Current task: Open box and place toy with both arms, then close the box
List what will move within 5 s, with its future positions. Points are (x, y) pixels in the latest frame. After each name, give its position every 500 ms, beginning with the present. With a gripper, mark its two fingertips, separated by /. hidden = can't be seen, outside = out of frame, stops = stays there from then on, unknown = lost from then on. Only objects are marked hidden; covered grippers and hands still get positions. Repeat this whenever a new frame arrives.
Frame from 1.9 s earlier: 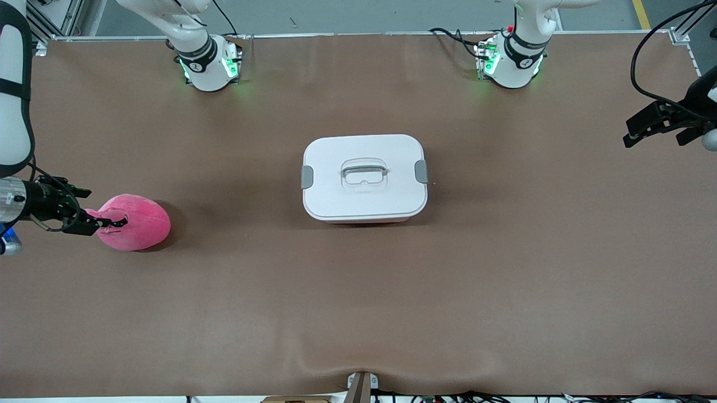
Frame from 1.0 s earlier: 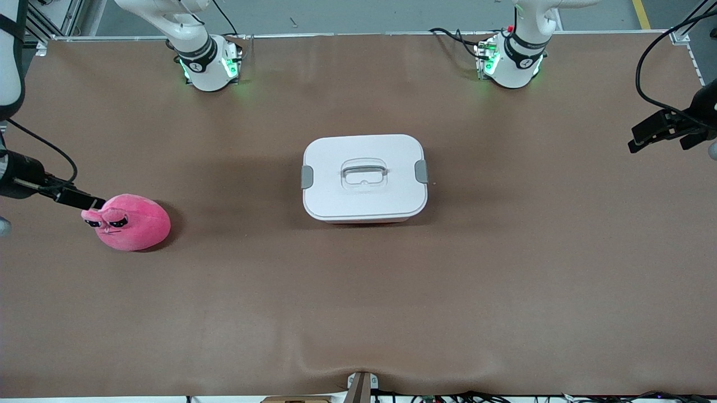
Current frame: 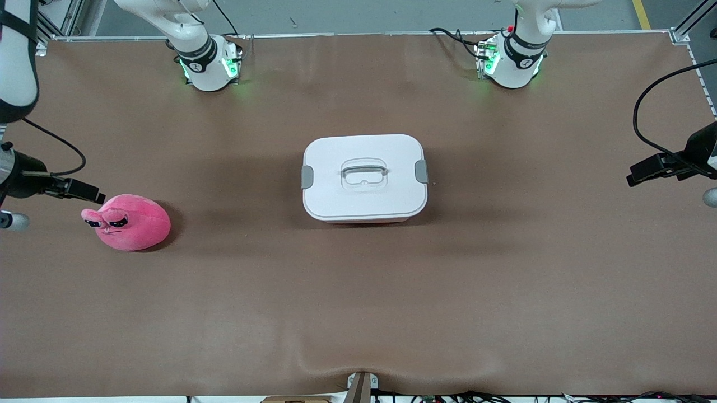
pink plush toy: (131, 222) (131, 222) (131, 222) (131, 222) (131, 222) (132, 221) (133, 220) (136, 222) (128, 233) (119, 239) (112, 244)
robot's left gripper: (631, 183)/(676, 177) (607, 196)/(646, 185) (578, 200)/(614, 183) (550, 202)/(580, 180) (519, 211)/(545, 185) (473, 206)/(492, 173) (440, 199)/(453, 165) (418, 198)/(423, 163) (402, 190)/(403, 155) (383, 187)/(380, 154) (369, 185)/(367, 154)
robot's right gripper: (64, 195)/(101, 200) (73, 215)/(110, 213) (76, 222)/(112, 210) (87, 223)/(119, 206) (99, 226)/(129, 208) (104, 227)/(133, 208) (120, 220)/(129, 214) (118, 219)/(122, 215) (104, 232)/(109, 227) (97, 237)/(101, 232) (89, 242)/(92, 236)

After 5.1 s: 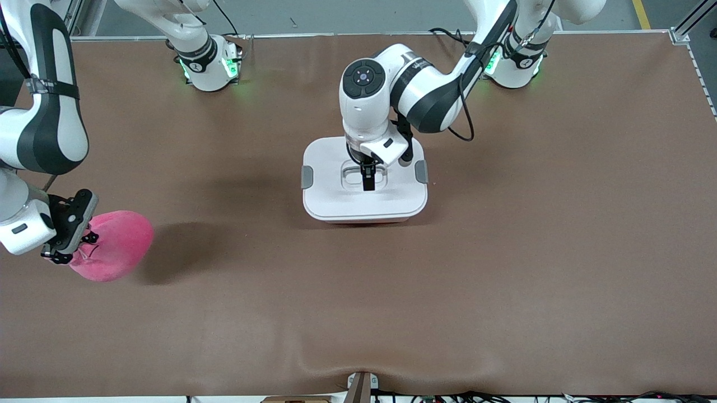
pink plush toy: (111, 245) (115, 251) (117, 256) (138, 256) (150, 249) (164, 235) (198, 215) (241, 188) (279, 165) (296, 160) (303, 158)
white box lid with grey handle: (364, 177) (364, 177) (364, 177) (364, 175) (365, 172) (376, 171) (404, 177) (440, 181) (474, 185) (500, 189) (522, 192)
robot's left gripper: (368, 186)/(366, 155) (364, 183)/(363, 153) (362, 178)/(362, 159) (363, 171)/(363, 168) (363, 170)/(363, 167) (369, 162)/(369, 160) (403, 169)/(403, 167) (444, 171)/(444, 169) (476, 179)/(476, 176) (502, 183)/(501, 181) (525, 187)/(524, 184)
robot's right gripper: (89, 242)/(91, 236) (101, 246)/(102, 240) (103, 250)/(103, 243) (124, 249)/(122, 244) (145, 238)/(142, 233) (143, 227)/(141, 221) (194, 197)/(192, 191) (258, 159)/(256, 154) (288, 145)/(285, 140) (310, 141)/(307, 136) (317, 145)/(309, 133)

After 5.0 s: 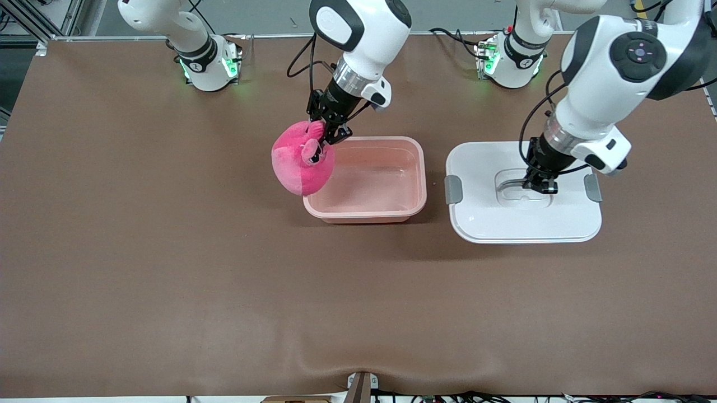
pink plush toy: (303, 158) (336, 174) (348, 179) (352, 181) (355, 182) (355, 182) (355, 182) (355, 182) (355, 182) (355, 182) hidden
white box lid with grey handle: (523, 193) (531, 193) (529, 193) (524, 191) (517, 190) (498, 185) (464, 180) (438, 179) (412, 174) (396, 176) (381, 177)
robot's left gripper: (526, 187)/(525, 185) (538, 189)/(537, 187) (535, 189)/(534, 186) (534, 189)/(533, 186) (521, 185)/(520, 183) (504, 181)/(504, 178) (464, 176)/(464, 173) (439, 175)/(439, 173) (412, 170)/(412, 168) (396, 170)/(395, 168) (381, 172)/(381, 170)
robot's right gripper: (318, 146)/(309, 133) (328, 146)/(308, 118) (285, 177)/(266, 145) (216, 215)/(209, 177) (150, 219)/(163, 180) (102, 201)/(128, 166) (71, 183)/(106, 155) (55, 163)/(96, 146) (61, 153)/(104, 145) (61, 138)/(105, 139) (44, 140)/(88, 143)

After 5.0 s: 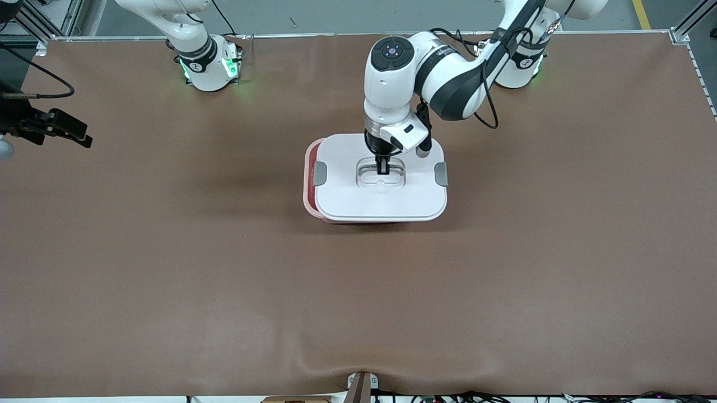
white box lid with grey handle: (380, 177) (371, 177) (369, 178) stops
robot's left gripper: (380, 172)/(380, 170) (370, 172)/(370, 169) (368, 172)/(368, 170) (365, 172)/(365, 170) (365, 174)/(365, 171) (362, 174)/(362, 172) (363, 175)/(363, 173) (363, 175)/(363, 173) (363, 177)/(363, 172) (365, 185)/(363, 161) (380, 184)/(377, 154)
robot's right gripper: (45, 141)/(89, 143) (58, 142)/(100, 143) (61, 141)/(103, 142) (56, 141)/(98, 142) (48, 139)/(91, 140) stops

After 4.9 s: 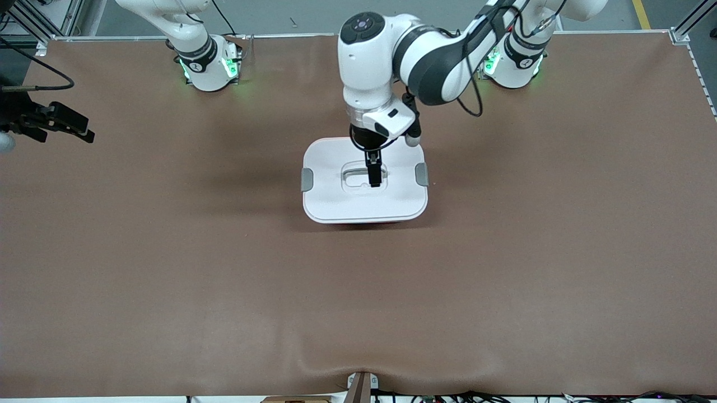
robot's left gripper: (375, 186)/(373, 157) (391, 169)/(386, 140) (422, 183)/(417, 151) (459, 186)/(461, 150) (481, 191)/(492, 156) (542, 196)/(561, 165) (588, 181)/(618, 158) (616, 166)/(657, 156) (610, 134)/(656, 129) stops

